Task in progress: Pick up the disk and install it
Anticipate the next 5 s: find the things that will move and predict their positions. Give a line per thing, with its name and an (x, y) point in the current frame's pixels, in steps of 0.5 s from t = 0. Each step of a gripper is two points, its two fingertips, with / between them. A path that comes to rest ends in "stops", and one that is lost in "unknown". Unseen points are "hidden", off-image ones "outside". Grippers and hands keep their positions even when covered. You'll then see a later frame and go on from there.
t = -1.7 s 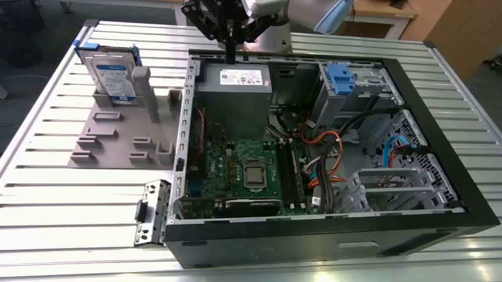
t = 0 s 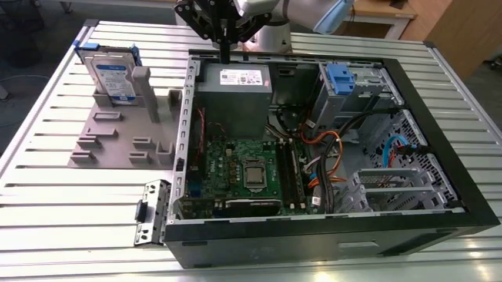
gripper: (226, 60)/(226, 60) (224, 60)/(224, 60) (222, 60)/(222, 60) (220, 60)/(220, 60) (218, 60)/(218, 60) (216, 60)/(216, 60) (214, 60)/(213, 60) (212, 60)/(212, 60) (210, 60)/(210, 60) stops

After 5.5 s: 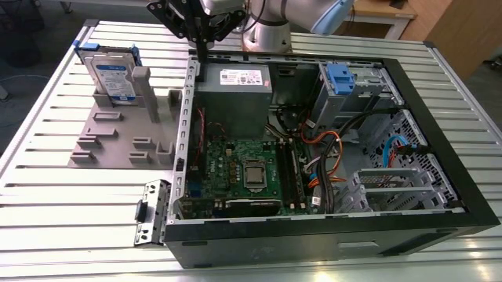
gripper: (205, 59)/(205, 59) (203, 59)/(203, 59) (202, 59)/(202, 59) (200, 59)/(200, 59) (198, 59)/(198, 59) (196, 59)/(196, 59) (194, 59)/(194, 59) (192, 59)/(192, 59) (190, 59)/(190, 59) stops

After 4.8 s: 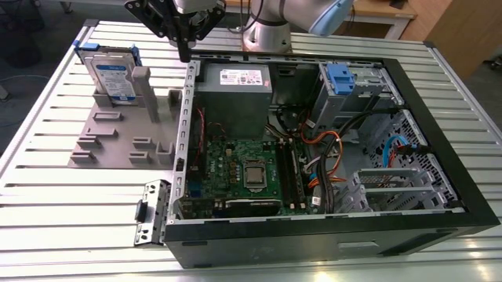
gripper: (188, 59)/(188, 59) (186, 59)/(186, 59) (185, 59)/(185, 59) (184, 59)/(184, 58) (183, 58)/(182, 58) (181, 58)/(181, 58) stops

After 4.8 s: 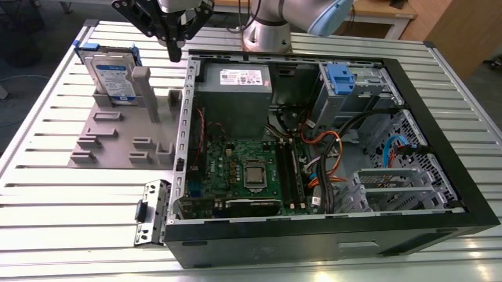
gripper: (178, 58)/(178, 58) (177, 58)/(177, 58) (176, 58)/(176, 58) (176, 58)/(176, 58) (175, 58)/(175, 58) (175, 58)/(175, 58) (173, 58)/(173, 58) (171, 58)/(171, 58) stops

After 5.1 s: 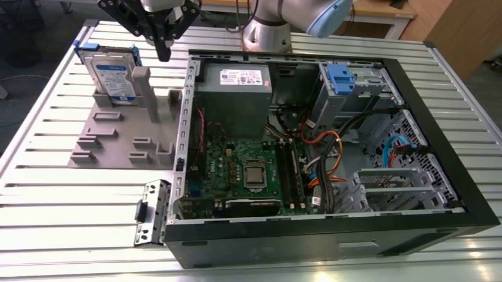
gripper: (167, 58)/(167, 58) (166, 58)/(166, 58) (165, 58)/(165, 58) (163, 58)/(163, 58) (161, 58)/(161, 58) (157, 57)/(157, 57) (154, 57)/(153, 57) (149, 57)/(149, 57) (149, 60)/(149, 60) (148, 63)/(147, 63) (146, 65)/(146, 65)

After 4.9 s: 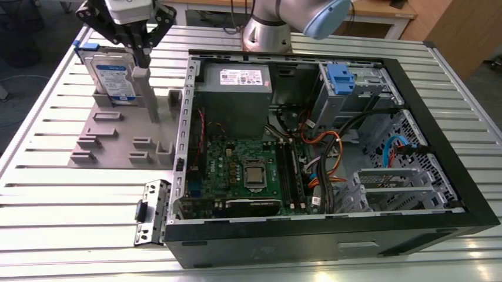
gripper: (146, 65)/(146, 65) (144, 67)/(144, 67) (143, 69)/(142, 69) (140, 70)/(140, 70) (138, 71)/(138, 71) (137, 71)/(136, 71) (135, 68)/(135, 68) (128, 65)/(127, 65) (121, 64)/(121, 64) (118, 64)/(118, 64) (115, 64)/(115, 64)

